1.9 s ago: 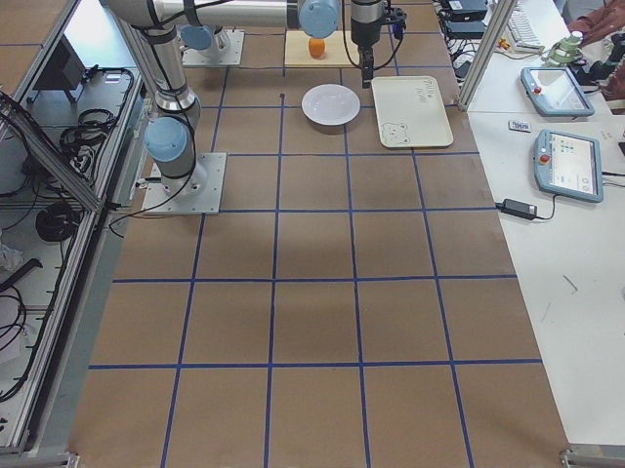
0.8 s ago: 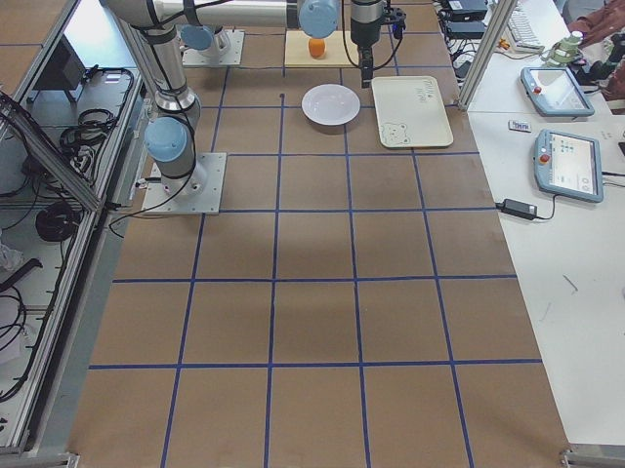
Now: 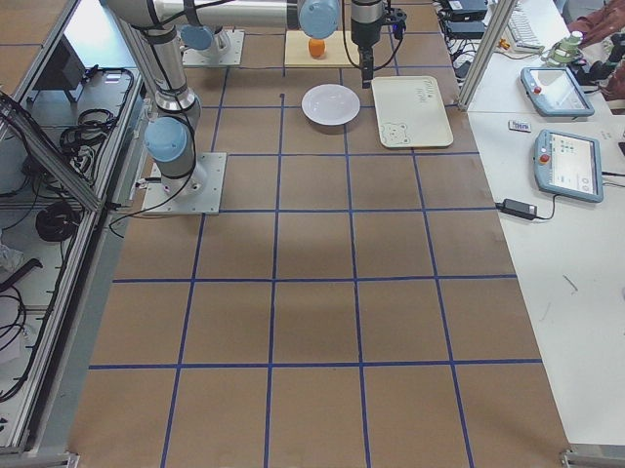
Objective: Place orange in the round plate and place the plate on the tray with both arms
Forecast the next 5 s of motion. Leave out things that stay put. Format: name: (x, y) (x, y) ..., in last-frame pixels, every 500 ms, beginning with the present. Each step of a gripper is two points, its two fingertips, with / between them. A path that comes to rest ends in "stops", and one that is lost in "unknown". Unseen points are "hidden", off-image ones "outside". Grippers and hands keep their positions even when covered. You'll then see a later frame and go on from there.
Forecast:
orange: (316, 47) (316, 47) (316, 47) (316, 47) (316, 47) (316, 47) (318, 49) (325, 63) (332, 76) (333, 93) (334, 100)
robot's left gripper: outside outside outside (321, 2)/(324, 14) (322, 24)/(324, 37) (318, 34)/(319, 47) (318, 41)/(320, 51) (327, 45)/(331, 54) (330, 73)/(337, 81) (329, 92)/(337, 102) (340, 65)/(349, 76)

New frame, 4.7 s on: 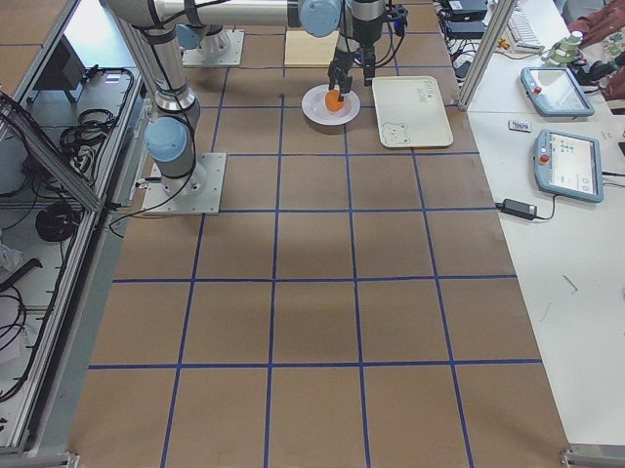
robot's left gripper: (331, 88)/(340, 99) (342, 40)/(351, 52) outside outside outside stops
robot's right gripper: (365, 65)/(368, 85) (367, 66)/(369, 87) (357, 76)/(358, 97) (346, 78)/(346, 102) (336, 87)/(334, 111) (332, 102)/(330, 125) (333, 103)/(329, 126) (330, 105)/(326, 128) (333, 107)/(330, 129) (330, 111)/(328, 126) (328, 113)/(327, 115)

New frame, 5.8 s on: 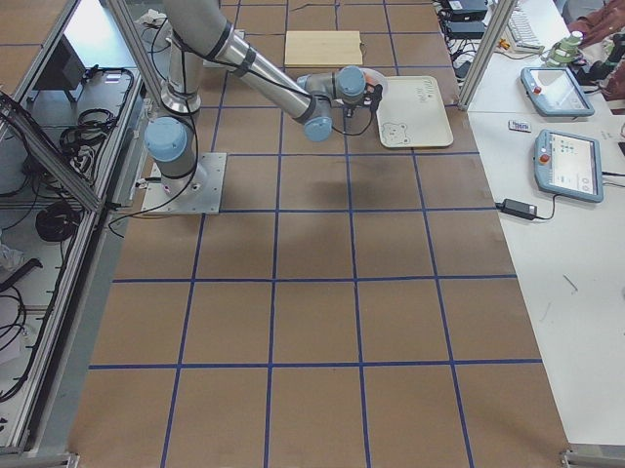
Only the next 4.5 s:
white round plate: (358, 88) (376, 93) (393, 99) (410, 104) stops
robot's right gripper: (355, 102)/(354, 104) (392, 106)/(392, 108) (401, 115)/(401, 117) (410, 115)/(405, 126) (419, 110)/(411, 133) (397, 103)/(393, 125) (368, 77)/(369, 99) (352, 62)/(355, 83) (350, 67)/(354, 87) (355, 64)/(360, 83)

